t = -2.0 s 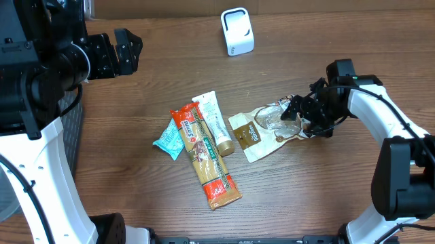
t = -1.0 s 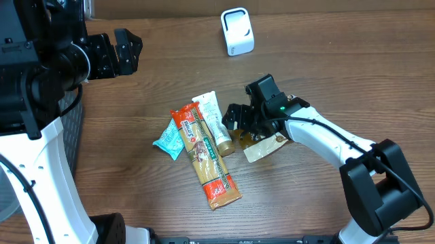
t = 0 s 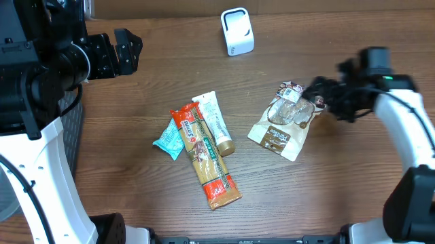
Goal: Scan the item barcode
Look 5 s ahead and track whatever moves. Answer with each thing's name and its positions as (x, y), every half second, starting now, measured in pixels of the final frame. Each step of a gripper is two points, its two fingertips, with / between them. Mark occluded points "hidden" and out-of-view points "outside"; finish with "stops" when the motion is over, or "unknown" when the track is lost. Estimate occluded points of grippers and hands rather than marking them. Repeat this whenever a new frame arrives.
beige and brown snack pouch: (285, 121) (285, 121) (280, 119) (266, 117) (265, 123) (264, 120) (264, 114) (267, 92) (264, 45) (267, 26) (265, 23)
robot's right gripper: (306, 99)/(332, 111) (305, 115)/(321, 127) (280, 107)/(292, 117) (275, 115)/(278, 118) (273, 121)/(273, 121) (269, 117)/(269, 117) (269, 118)/(269, 118) (271, 105)/(271, 105) (268, 49)/(268, 49) (266, 21)/(266, 21) (263, 26)/(263, 26)

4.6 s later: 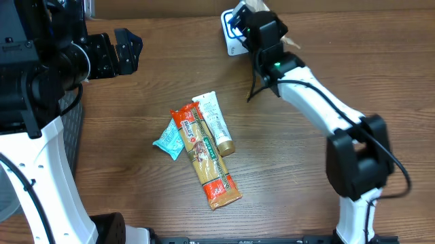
beige and brown snack pouch: (268, 24) (264, 23) (261, 23) (261, 24) (318, 50) (370, 90) (384, 109) (390, 113) (394, 116) stops
robot's right gripper: (265, 20)/(265, 20) (263, 27)/(263, 27) (260, 28)/(260, 28) (261, 30)/(261, 30) (318, 40)/(318, 40) (379, 91)/(379, 91) (398, 108)/(398, 108) (404, 108)/(417, 129) (376, 90)/(396, 111) (249, 101)/(270, 97) (208, 130)/(213, 129)

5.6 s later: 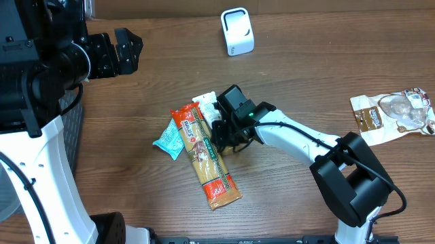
white tube with gold cap: (215, 123) (232, 112) (235, 106) (235, 107) (235, 108) (241, 109) (253, 112) (262, 114) (260, 115) (248, 113) (244, 104)
robot's right gripper: (216, 143)/(219, 143) (248, 139)/(253, 139) (250, 113)/(265, 117) (228, 102)/(248, 112) (235, 108)/(244, 111) (263, 120)/(277, 120) (271, 109)/(286, 104) (267, 111)/(280, 101) (261, 119)/(272, 110) (248, 122)/(251, 121) (245, 117)/(246, 117)

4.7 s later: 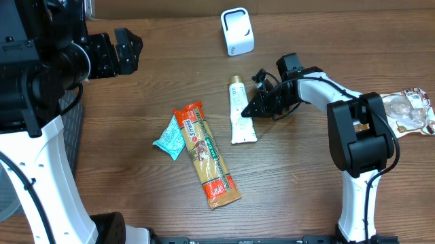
white tube with gold cap: (241, 111) (247, 98) (249, 92) (256, 85) (261, 46) (253, 11) (254, 19) (257, 19) (264, 24) (334, 39) (382, 62)
robot's right gripper: (245, 117)/(246, 117) (247, 116)/(248, 116) (253, 102)/(253, 102) (253, 103)/(253, 103) (274, 37)/(274, 37) (259, 21)/(259, 21) (261, 28)/(261, 28) (262, 28)/(262, 28) (271, 38)/(271, 38) (362, 38)/(362, 38) (385, 74)/(385, 74)

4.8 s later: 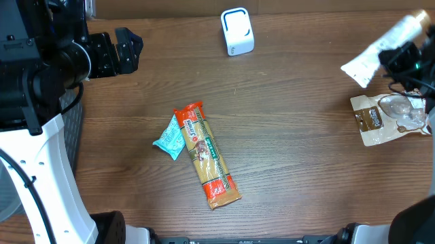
white tube with gold cap: (384, 49) (379, 81) (374, 97) stops
orange spaghetti packet: (207, 155) (207, 155) (207, 155) (207, 155) (207, 155) (204, 156) (202, 157) (199, 159) (232, 147) (267, 133) (259, 140)
small teal packet: (173, 137) (173, 137) (173, 137) (173, 137) (173, 137) (169, 138) (166, 140) stops
robot's right gripper: (383, 58)/(383, 58) (380, 89)/(380, 90) (385, 102)/(392, 112) (333, 76)/(358, 87) (231, 129)/(255, 119) (212, 151)/(230, 141) (199, 153)/(214, 146) (201, 153)/(203, 152) (231, 142)/(233, 141) (269, 125)/(270, 124) (237, 160)/(247, 149)

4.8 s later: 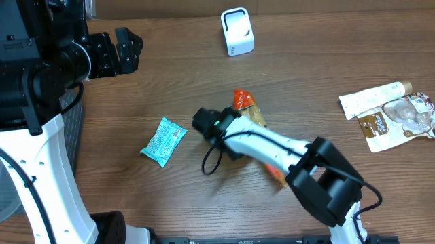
orange spaghetti packet: (262, 139) (256, 143) (250, 146) (249, 147) (249, 147) (254, 142) (254, 125) (254, 110) stops
robot's right gripper: (254, 142)/(261, 135) (228, 160)/(238, 150) (245, 122)/(247, 122) (243, 142)/(245, 141) (236, 180)/(239, 178) (279, 177)/(281, 177) (284, 117)/(295, 118) (240, 113)/(255, 119) (209, 114)/(227, 116) (219, 137)/(234, 137) (243, 126)/(264, 127)

